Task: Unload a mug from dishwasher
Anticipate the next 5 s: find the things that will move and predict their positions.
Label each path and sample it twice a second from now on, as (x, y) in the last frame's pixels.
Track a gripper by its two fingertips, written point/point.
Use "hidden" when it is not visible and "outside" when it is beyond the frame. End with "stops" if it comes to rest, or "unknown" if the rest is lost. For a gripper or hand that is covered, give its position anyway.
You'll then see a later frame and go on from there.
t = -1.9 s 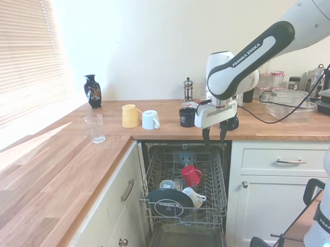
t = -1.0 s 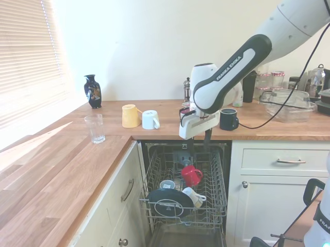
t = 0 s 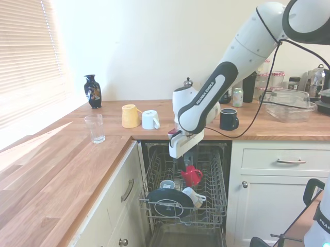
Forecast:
gripper: (194, 163)/(184, 172) (191, 173)/(183, 183) (188, 177)/(181, 188) (181, 183)/(174, 194) (180, 189)/(173, 201) (177, 191)/(171, 203) (178, 192)/(172, 204) (178, 196)/(172, 207) (178, 196)/(173, 205) (176, 197)/(175, 199) (175, 196)/(174, 197)

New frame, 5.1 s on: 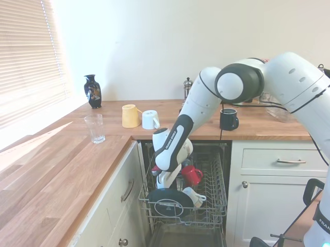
blue-gray mug: hidden (164, 188) (160, 181) (156, 167) (154, 151) (156, 136) (163, 132) (170, 129) (176, 125) (175, 122) (171, 123)
gripper: (175, 196)/(174, 197) (173, 191)/(172, 192) (169, 183)/(168, 184) (165, 171)/(164, 171) (160, 152)/(160, 152) (164, 135)/(163, 136) (174, 130)/(173, 131) (183, 132)/(182, 133) (181, 132)/(180, 132) (182, 129)/(181, 129) (178, 129)/(177, 129)

